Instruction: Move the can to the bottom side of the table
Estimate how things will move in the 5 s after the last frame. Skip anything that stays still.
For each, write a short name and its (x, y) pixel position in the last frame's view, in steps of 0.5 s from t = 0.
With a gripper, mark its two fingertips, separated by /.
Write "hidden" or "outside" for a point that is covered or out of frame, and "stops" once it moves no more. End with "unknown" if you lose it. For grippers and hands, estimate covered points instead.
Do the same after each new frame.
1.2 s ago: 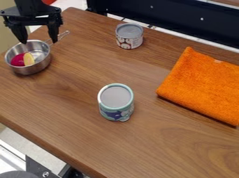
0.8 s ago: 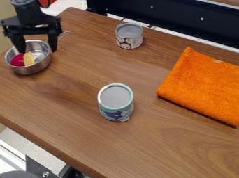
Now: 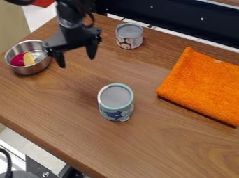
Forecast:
teal and blue tuna can: (116, 102) (116, 102) (116, 102) (116, 102) (114, 109) (112, 118) (120, 128) (124, 141) (125, 150) (125, 152) (125, 152)
black robot gripper: (63, 68)/(92, 59) (79, 73)/(107, 65) (85, 79)/(112, 71) (90, 87)/(118, 80) (91, 98)/(121, 91) (93, 110)/(125, 104) (99, 120)/(131, 112) (102, 132)/(136, 123) (105, 133)/(139, 127) (105, 118)/(137, 112) (95, 97)/(126, 90)

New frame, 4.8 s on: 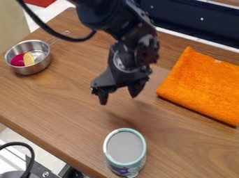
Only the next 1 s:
black robot gripper: (103, 104)/(134, 97) (84, 86)/(115, 80) (67, 65)/(100, 64)

